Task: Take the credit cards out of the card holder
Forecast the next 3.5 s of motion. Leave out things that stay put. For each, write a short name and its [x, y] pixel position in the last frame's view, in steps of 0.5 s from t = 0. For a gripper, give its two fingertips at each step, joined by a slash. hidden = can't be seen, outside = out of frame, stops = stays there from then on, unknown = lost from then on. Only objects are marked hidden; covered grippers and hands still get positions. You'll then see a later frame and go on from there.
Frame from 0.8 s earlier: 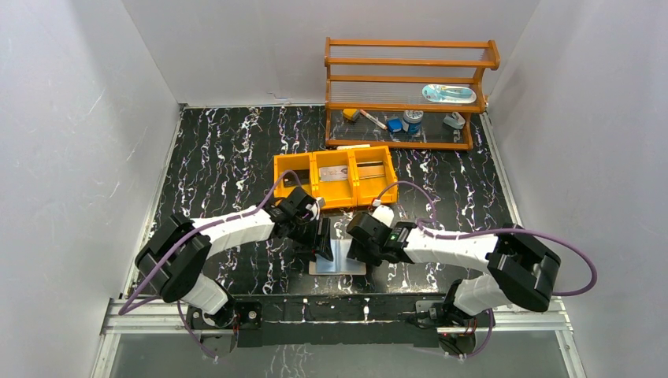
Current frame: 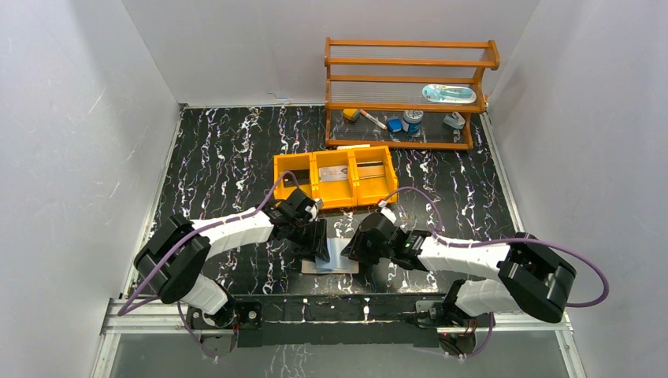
robot's left gripper: [317, 260]/[329, 259] [309, 256]/[324, 256] [293, 236]/[316, 236] [271, 229]/[301, 228] [238, 214]/[274, 206] [207, 187]/[243, 176] [205, 168]/[242, 156] [193, 162]/[230, 148]
robot's right gripper: [343, 252]/[349, 255] [344, 249]/[354, 254] [343, 239]/[358, 243] [331, 241]/[347, 244] [325, 235]/[348, 236] [354, 172]/[385, 170] [391, 143]/[422, 146] [397, 135]/[429, 138]

